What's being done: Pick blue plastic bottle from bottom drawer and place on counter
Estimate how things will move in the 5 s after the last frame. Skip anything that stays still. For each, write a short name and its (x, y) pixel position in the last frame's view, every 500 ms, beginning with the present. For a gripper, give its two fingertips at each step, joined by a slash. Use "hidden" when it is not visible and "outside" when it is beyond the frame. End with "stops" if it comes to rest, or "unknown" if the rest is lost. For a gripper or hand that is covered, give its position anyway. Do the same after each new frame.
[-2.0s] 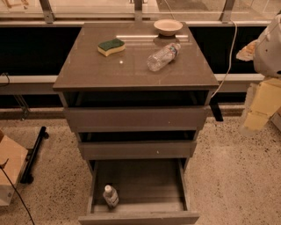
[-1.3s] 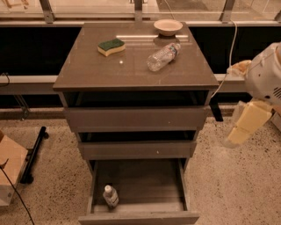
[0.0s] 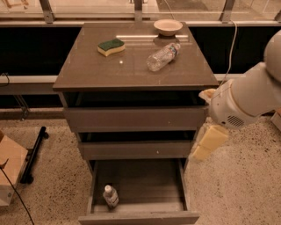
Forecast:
robot gripper: (193, 159)/(200, 94) (181, 170)/(190, 108) (172, 178)/(182, 120) (166, 183)/(176, 127) (159, 185)/(171, 132) (151, 188)/(164, 138) (145, 190)/(159, 142) (140, 191)/(155, 145) (135, 192)/(149, 148) (130, 192)/(144, 151) (128, 192)/(142, 152)

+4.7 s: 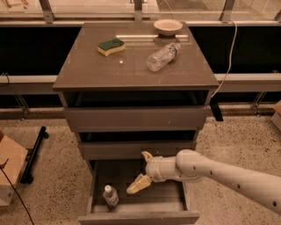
robot gripper: (128, 192)/(143, 152) (127, 192)/(141, 154) (123, 193)/(138, 157) (120, 195)/(134, 161) (117, 198)/(131, 165) (113, 200)/(128, 168) (108, 202)/(123, 171) (103, 205)/(118, 174) (102, 202)/(115, 177) (103, 197)/(114, 178) (104, 192)/(112, 180)

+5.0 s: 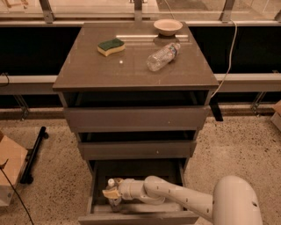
blue-tinted plastic bottle with white cap: (113, 193) (118, 188) (118, 180) (120, 171) (125, 156) (130, 140) (131, 131) (132, 125) (136, 112) (135, 93) (133, 74)
robot gripper: (104, 192)/(112, 180) (107, 188)/(115, 175) (107, 183)/(112, 168) (108, 178)/(110, 160) (113, 164)/(115, 146) (118, 149)/(121, 130) (119, 139)/(122, 120) (120, 134)/(123, 114) (123, 123)/(126, 102) (121, 104)/(124, 81) (118, 85)/(121, 62)

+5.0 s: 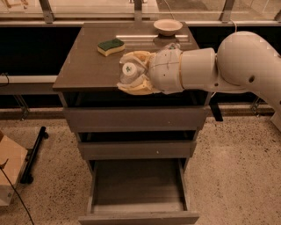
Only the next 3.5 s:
blue-tinted plastic bottle with white cap: (133, 74) (133, 59) (134, 51) (136, 50) (136, 49) (134, 54) (130, 60) (127, 63)
robot gripper: (118, 85)/(121, 62) (120, 69)/(125, 46) (121, 61)/(128, 38) (125, 59)/(131, 39) (126, 58)/(131, 39) (125, 65)/(131, 43) (126, 74)/(136, 37) (127, 80)/(141, 29)

